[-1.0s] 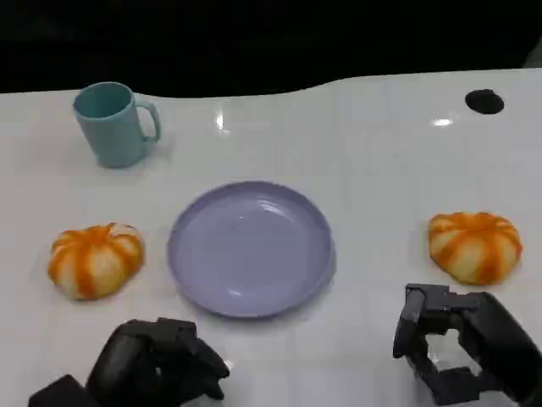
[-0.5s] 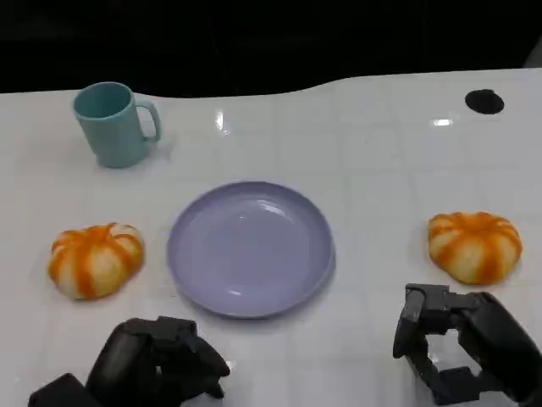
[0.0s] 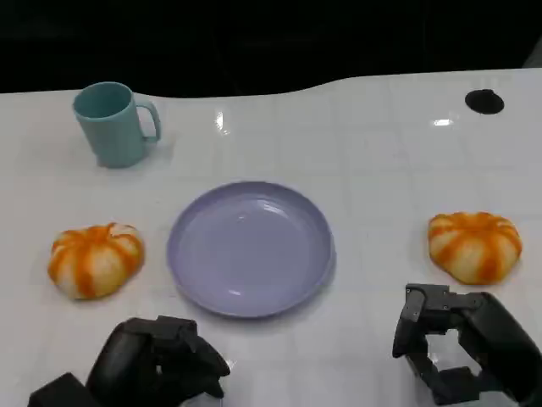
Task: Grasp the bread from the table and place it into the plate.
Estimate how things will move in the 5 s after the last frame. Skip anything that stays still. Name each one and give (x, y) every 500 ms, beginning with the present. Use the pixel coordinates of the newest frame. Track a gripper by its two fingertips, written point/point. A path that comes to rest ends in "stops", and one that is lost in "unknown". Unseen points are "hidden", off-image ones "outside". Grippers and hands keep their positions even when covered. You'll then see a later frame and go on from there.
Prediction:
orange-striped ring bread: (474, 247) (474, 247) (474, 247) (474, 247) (474, 247) (474, 247) (474, 245) (471, 239) (461, 237) (422, 217) (350, 220)
right gripper: (406, 352)/(395, 355) (390, 333)/(378, 332) (396, 315)/(371, 258) (427, 296)/(402, 207) (460, 300)/(429, 208) (473, 296)/(443, 214) (468, 286)/(445, 213) (461, 278)/(443, 218) (449, 274)/(431, 224) (415, 255)/(395, 216) (357, 260)/(330, 226)

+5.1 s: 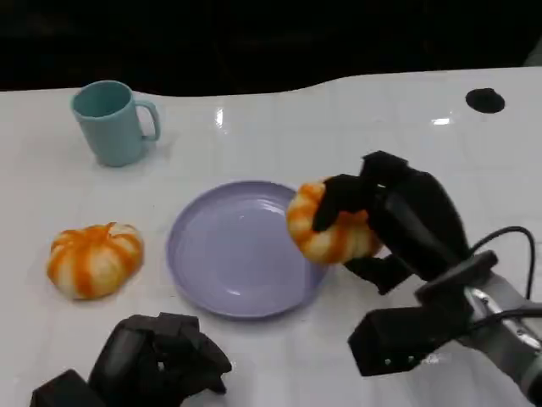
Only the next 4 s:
orange-striped ring bread: (335, 222) (277, 236) (256, 249) (249, 256) (256, 255) stops
right gripper: (344, 263)/(316, 229) (288, 276)/(259, 245) (273, 275)/(235, 228) (267, 275)/(226, 213) (286, 275)/(253, 210) (330, 284)/(309, 248) (379, 321)/(365, 318) (393, 344)/(383, 345) (399, 347)/(388, 349)

